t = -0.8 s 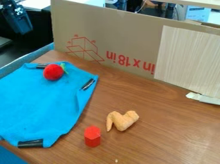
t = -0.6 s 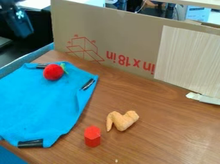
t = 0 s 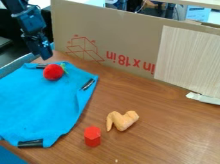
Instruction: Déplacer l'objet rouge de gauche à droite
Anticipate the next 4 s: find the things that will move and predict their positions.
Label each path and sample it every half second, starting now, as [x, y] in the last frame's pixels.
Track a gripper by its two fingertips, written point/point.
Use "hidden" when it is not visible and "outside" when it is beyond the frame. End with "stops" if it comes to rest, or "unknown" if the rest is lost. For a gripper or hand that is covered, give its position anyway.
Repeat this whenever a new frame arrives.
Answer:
red plush strawberry: [55, 72] [55, 72] [55, 72] [55, 72] [53, 71] [61, 59] [73, 58] [93, 73] [114, 87]
robot gripper: [36, 54]/[47, 59] [46, 61]/[60, 69] [48, 57]/[64, 65] [47, 63]/[62, 70] [49, 66]/[59, 71] [55, 53]/[66, 58] [68, 51]/[78, 56] [88, 66]/[99, 71] [109, 81]/[121, 86]

